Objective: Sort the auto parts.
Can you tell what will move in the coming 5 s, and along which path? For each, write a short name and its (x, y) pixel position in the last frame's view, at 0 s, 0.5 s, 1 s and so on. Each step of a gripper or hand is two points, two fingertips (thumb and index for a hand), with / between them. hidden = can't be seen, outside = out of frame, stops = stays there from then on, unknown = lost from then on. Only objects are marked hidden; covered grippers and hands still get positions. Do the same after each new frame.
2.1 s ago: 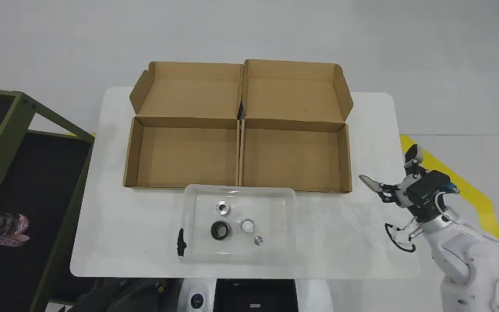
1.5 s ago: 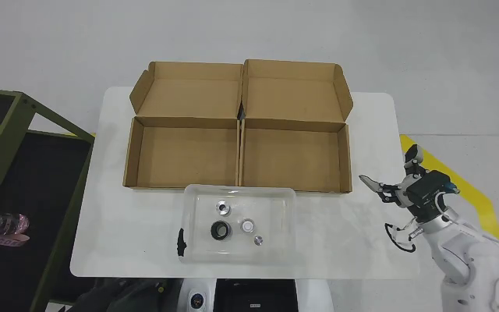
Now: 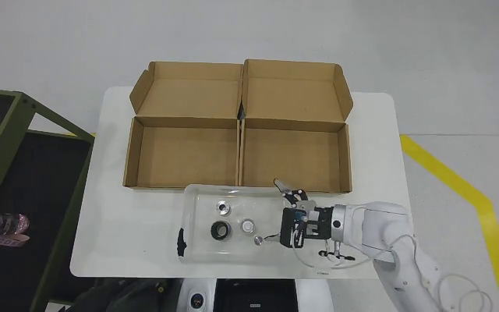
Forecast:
small white bottle: (248, 226) (248, 226) (248, 226) (248, 226) (247, 225) (244, 219) (246, 204) (259, 175) (265, 155) (265, 148) (264, 146)
robot's right gripper: (266, 241)/(273, 182) (256, 249)/(259, 192) (248, 257)/(248, 201) (243, 249)/(244, 203) (240, 233)/(241, 218) (238, 229)/(238, 211) (237, 213)/(239, 195) (253, 181)/(256, 163) (258, 159)/(263, 144) (254, 147)/(259, 134) (256, 142)/(261, 130)

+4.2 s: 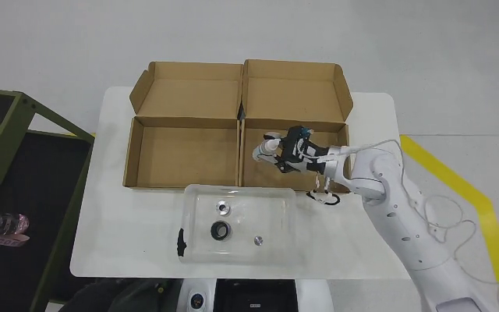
robot's right gripper: (258, 154)/(263, 140) (254, 143)/(259, 131) (256, 143)/(262, 131) (252, 153)/(269, 119) (256, 169)/(276, 119) (252, 216)/(264, 154) (245, 256)/(248, 192) (249, 257)/(250, 198) (253, 257)/(254, 201) (255, 257)/(255, 204) (253, 253)/(251, 213)

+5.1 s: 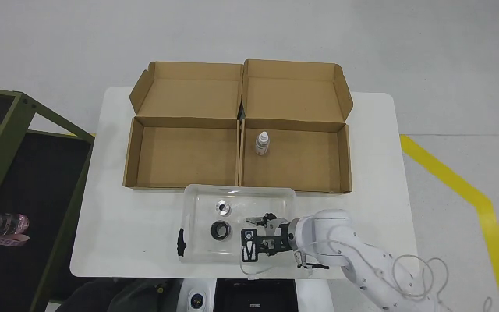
small silver metal plug: hidden hidden hidden hidden (246, 201) (251, 192) (259, 177) (268, 162) hidden hidden (281, 154)
robot's right gripper: (252, 249)/(251, 216) (253, 247)/(252, 228) (246, 240)/(246, 231) (241, 228)/(240, 219) (241, 211)/(241, 201) (245, 194)/(246, 184) (252, 179)/(254, 169) (265, 164)/(267, 156) (271, 157)/(274, 150) (275, 156)/(277, 149) (273, 157)/(280, 142)

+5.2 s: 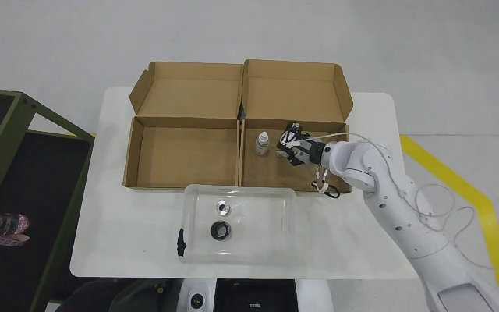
robot's right gripper: (276, 152)/(285, 136) (276, 161)/(285, 141) (246, 198)/(250, 174) (228, 215)/(229, 190) (222, 221)/(223, 198) (222, 216)/(223, 196) (222, 217)/(223, 197) (219, 217)/(220, 196) (218, 215)/(219, 199) (216, 216)/(217, 201) (210, 215)/(211, 198)

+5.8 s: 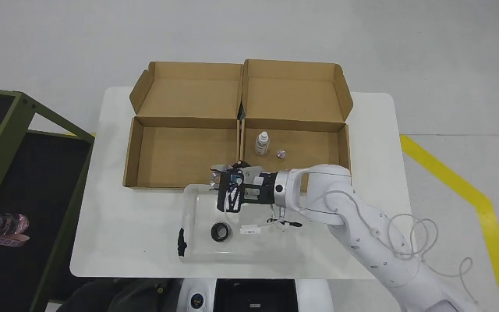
silver metal bushing: (218, 179) hidden hidden hidden hidden hidden (220, 142) stops
human hand on the left: outside outside (51, 300)/(11, 310) (58, 292)/(20, 302) (59, 289)/(24, 298) (52, 291)/(15, 303) (44, 294)/(6, 307) outside outside outside outside
robot's right gripper: (211, 188)/(213, 170) (209, 167)/(212, 151) (209, 153)/(213, 138) (210, 147)/(215, 134) (211, 146)/(215, 133) (213, 148)/(218, 132) (203, 142)/(208, 122) (198, 169)/(202, 147) (201, 209)/(202, 184) (207, 235)/(207, 210) (213, 245)/(211, 218)

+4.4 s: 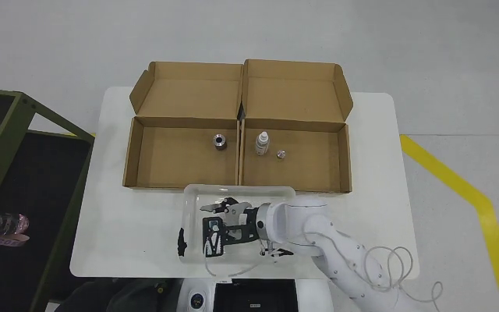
black ring: hidden (221, 232) (221, 232) (221, 232) (221, 232) (219, 229) (215, 221) (212, 210) (210, 195) (209, 181) (209, 168)
robot's right gripper: (206, 230)/(205, 205) (212, 245)/(210, 218) (215, 245)/(213, 218) (217, 246)/(215, 218) (217, 250)/(215, 214) (213, 241)/(211, 219) (209, 234)/(207, 210) (206, 223)/(206, 198) (203, 212)/(204, 186) (201, 197)/(203, 171) (201, 179)/(204, 155)

